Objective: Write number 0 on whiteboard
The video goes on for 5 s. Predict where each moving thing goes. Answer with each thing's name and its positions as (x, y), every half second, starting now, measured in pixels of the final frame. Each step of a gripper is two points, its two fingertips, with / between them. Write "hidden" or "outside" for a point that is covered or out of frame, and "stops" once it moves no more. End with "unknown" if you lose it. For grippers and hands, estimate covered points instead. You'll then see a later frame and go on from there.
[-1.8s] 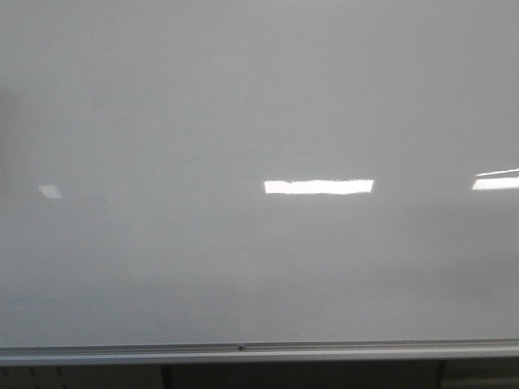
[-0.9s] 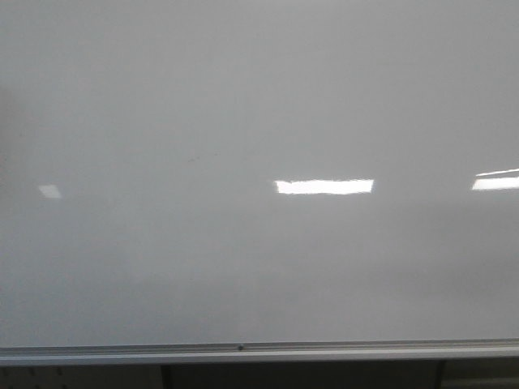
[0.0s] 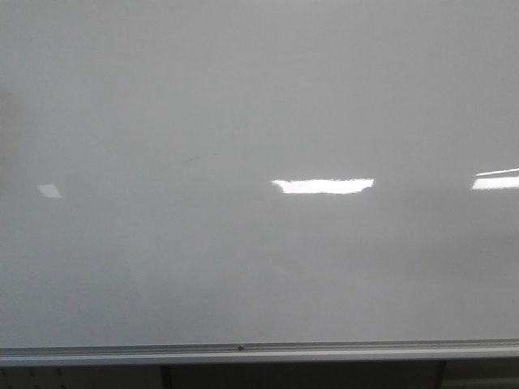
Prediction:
tape-wrapped whiteboard marker: hidden hidden hidden hidden hidden hidden hidden hidden (59, 60) (147, 101) (143, 105)
left gripper: outside outside outside outside outside outside outside outside (48, 148)/(56, 131) (103, 227)/(124, 203) (99, 230)/(121, 206)

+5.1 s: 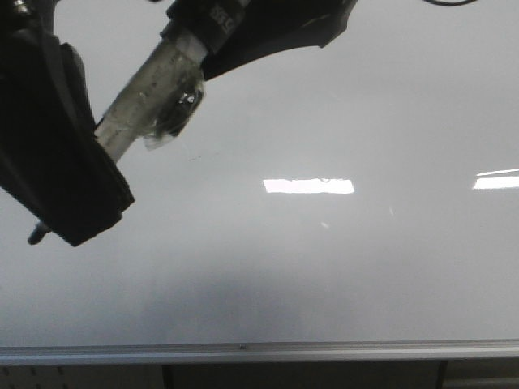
tape-wrapped whiteboard marker: (143, 105) (148, 115) (198, 153) (384, 129) (442, 58) (418, 28) (383, 11) (371, 30) (385, 51) (400, 7) (362, 3)
left gripper: (98, 231)/(120, 207) (100, 232)/(123, 206) (127, 224)/(151, 193) (130, 213)/(151, 186) (131, 209)/(151, 181) stops
right gripper: (156, 0)/(195, 63) (163, 37)/(191, 63) (204, 82)/(228, 99) (384, 80)/(400, 88) (445, 21)/(457, 25) outside outside (366, 11)/(378, 15) (375, 16)/(388, 19) outside outside

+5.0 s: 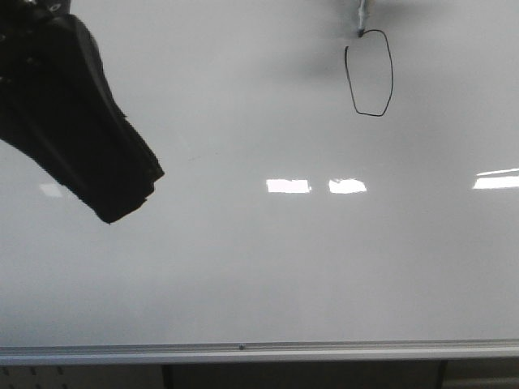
tape-wrapped whiteboard marker: (362, 3) (322, 2) (354, 36) (313, 84) (248, 53) (232, 45) (143, 84) hidden hidden hidden hidden
left gripper: (131, 208)/(152, 180) (131, 208)/(152, 180) (176, 179)/(197, 146) (210, 144)/(236, 104) (226, 121)/(229, 129) (231, 116)/(230, 136) (129, 147)/(132, 142) outside outside outside outside

